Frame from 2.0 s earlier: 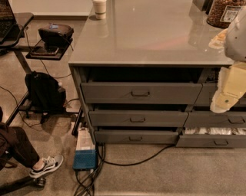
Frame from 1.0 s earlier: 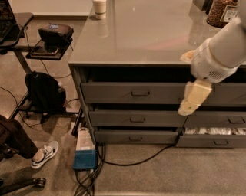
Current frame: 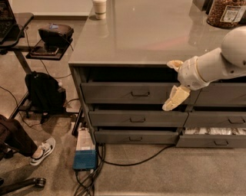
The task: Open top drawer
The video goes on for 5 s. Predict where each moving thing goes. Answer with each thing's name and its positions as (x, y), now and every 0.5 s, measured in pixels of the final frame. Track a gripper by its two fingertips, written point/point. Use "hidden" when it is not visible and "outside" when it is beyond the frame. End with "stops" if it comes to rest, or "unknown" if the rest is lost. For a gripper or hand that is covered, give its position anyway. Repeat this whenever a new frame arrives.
robot gripper: (165, 109)/(168, 64) (163, 114)/(168, 71) (160, 119)/(168, 77) (159, 120)/(169, 81) (158, 114)/(172, 79) (160, 113)/(172, 79) (163, 114)/(171, 79) (163, 114)/(171, 79) (164, 113)/(170, 79) (164, 109)/(171, 77) (165, 103)/(173, 73)

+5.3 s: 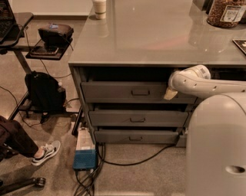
robot gripper: (166, 98)/(175, 71) (165, 100)/(172, 74) (165, 99)/(170, 78) (165, 99)/(169, 80) (167, 98)/(170, 80) (168, 97)/(170, 81) (168, 97)/(170, 81) (168, 98)/(170, 81) (168, 98)/(170, 81) (169, 99)/(170, 82) (170, 100)/(171, 83)

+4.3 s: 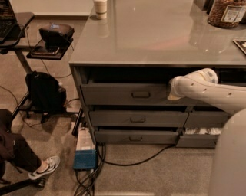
gray drawer with metal handle: (141, 88) (142, 89) (142, 89) (142, 90) (142, 91) (142, 91) (142, 92) (142, 93) (142, 94) stops
robot gripper: (169, 99)/(170, 82) (170, 100)/(171, 83) (170, 101)/(171, 84) (171, 102)/(172, 85) (171, 103)/(172, 86) (171, 104)/(171, 87) (171, 105)/(172, 88) (172, 106)/(172, 89) (172, 107)/(173, 90) (172, 108)/(173, 91) (172, 109)/(173, 93)

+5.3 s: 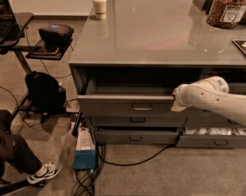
robot gripper: (173, 110)/(173, 93) (173, 112)/(174, 95) (174, 113)/(174, 96) (174, 114)/(174, 97) (174, 114)/(175, 97) (174, 114)/(175, 98) (175, 110)/(176, 92) (176, 118)/(177, 85) (178, 118)/(178, 78) (180, 105)/(178, 76) (182, 96)/(180, 79)

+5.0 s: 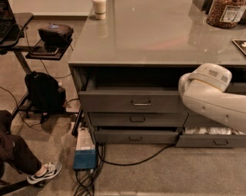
robot gripper: (182, 96)/(180, 79) (180, 88)/(179, 77) (175, 85)/(174, 77) (171, 84)/(170, 77) (172, 85)/(172, 78) (171, 86)/(171, 79) (170, 87)/(170, 80) (167, 87)/(167, 80) (167, 87)/(167, 80) (167, 89)/(167, 79) (169, 96)/(169, 75)

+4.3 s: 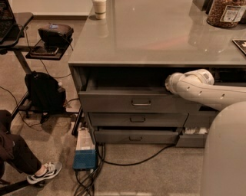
gray drawer with metal handle: (142, 93) (142, 97) (143, 100) (144, 104) (144, 109) (145, 114) (146, 116) (146, 116) (146, 117) (146, 119) (146, 121)
robot gripper: (167, 87)/(167, 80) (168, 94)/(169, 76) (170, 100)/(171, 72) (172, 106)/(172, 71) (174, 113)/(174, 75) (176, 120)/(175, 80) (177, 123)/(177, 83) (177, 125)/(177, 86) (178, 126)/(176, 89) (180, 129)/(175, 93) (182, 132)/(177, 99)

